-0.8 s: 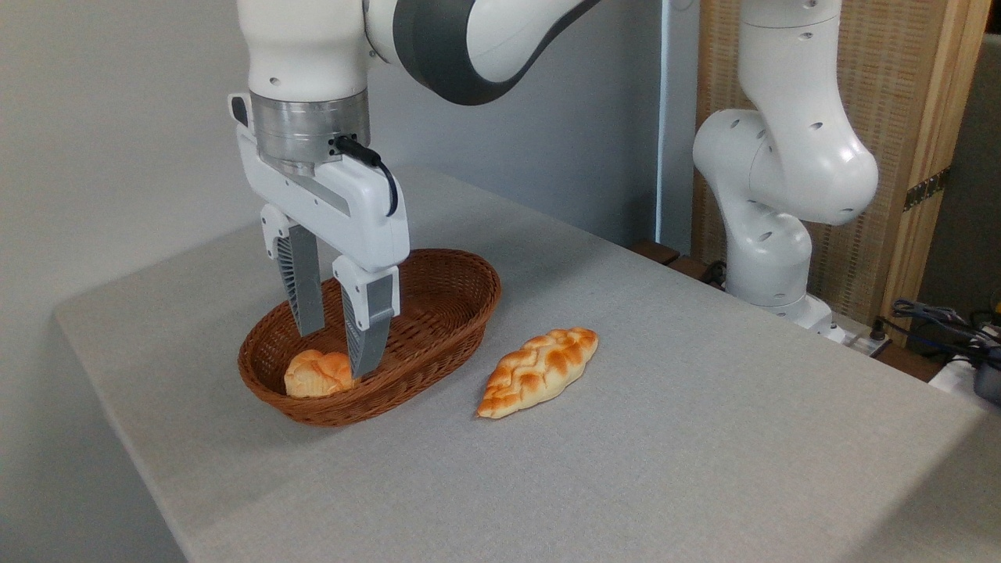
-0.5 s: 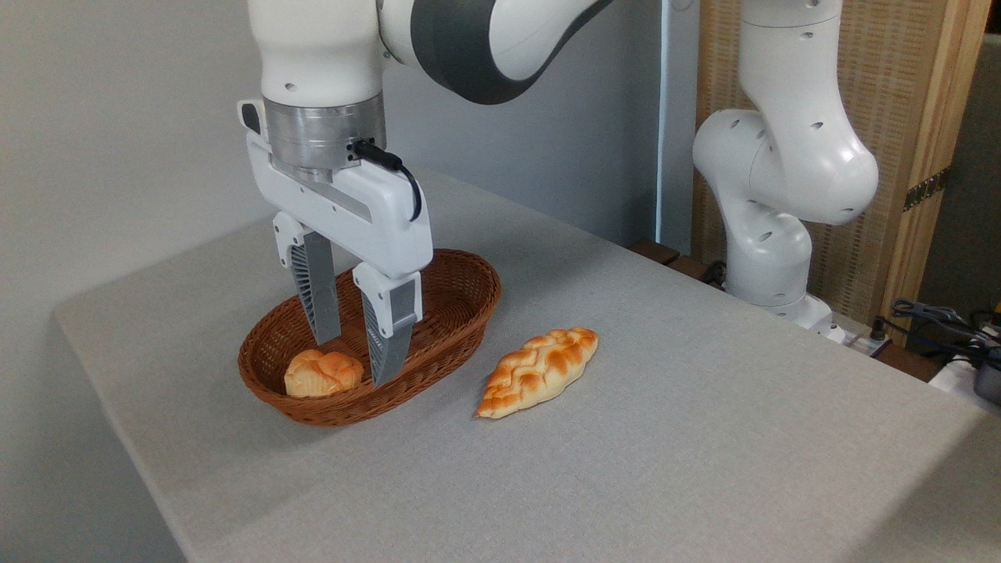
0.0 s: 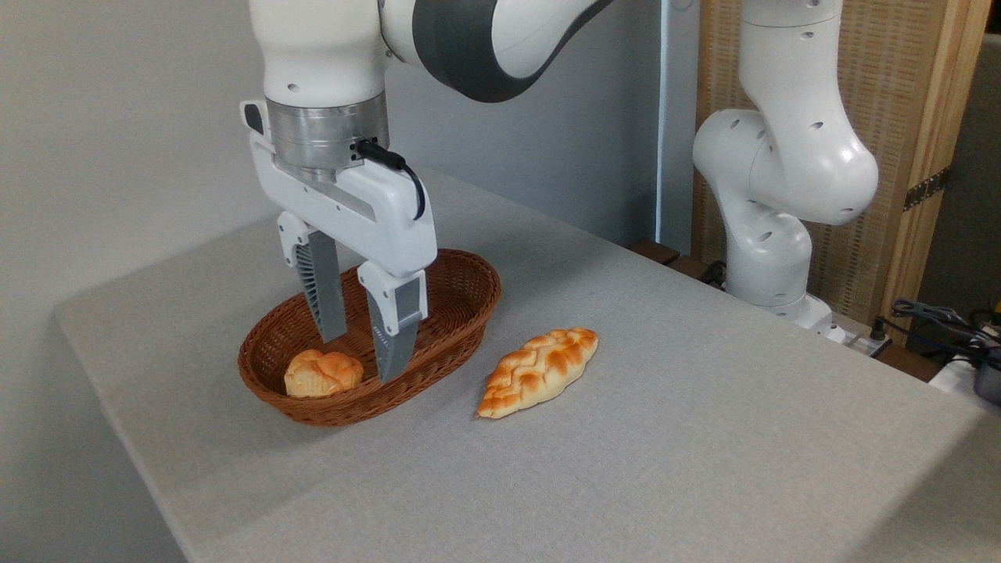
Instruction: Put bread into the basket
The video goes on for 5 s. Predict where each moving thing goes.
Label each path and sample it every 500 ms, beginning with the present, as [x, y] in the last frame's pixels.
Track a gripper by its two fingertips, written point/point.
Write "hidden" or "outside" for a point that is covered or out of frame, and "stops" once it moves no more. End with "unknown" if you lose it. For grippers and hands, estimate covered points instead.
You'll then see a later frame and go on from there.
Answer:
long braided bread: [536, 371] [536, 371] [536, 371] [536, 371] [536, 371] [535, 371] [534, 367] [470, 323] [432, 317] [405, 322] [414, 346]
robot gripper: [333, 338]/[389, 380] [431, 318]/[485, 357] [513, 314]/[556, 357] [531, 342]/[568, 383] [531, 351]/[565, 391] [534, 357]/[561, 387] [535, 352]/[556, 375] [475, 309]/[495, 330] [436, 302]/[459, 324] [405, 306]/[432, 330] [388, 288]/[428, 327]

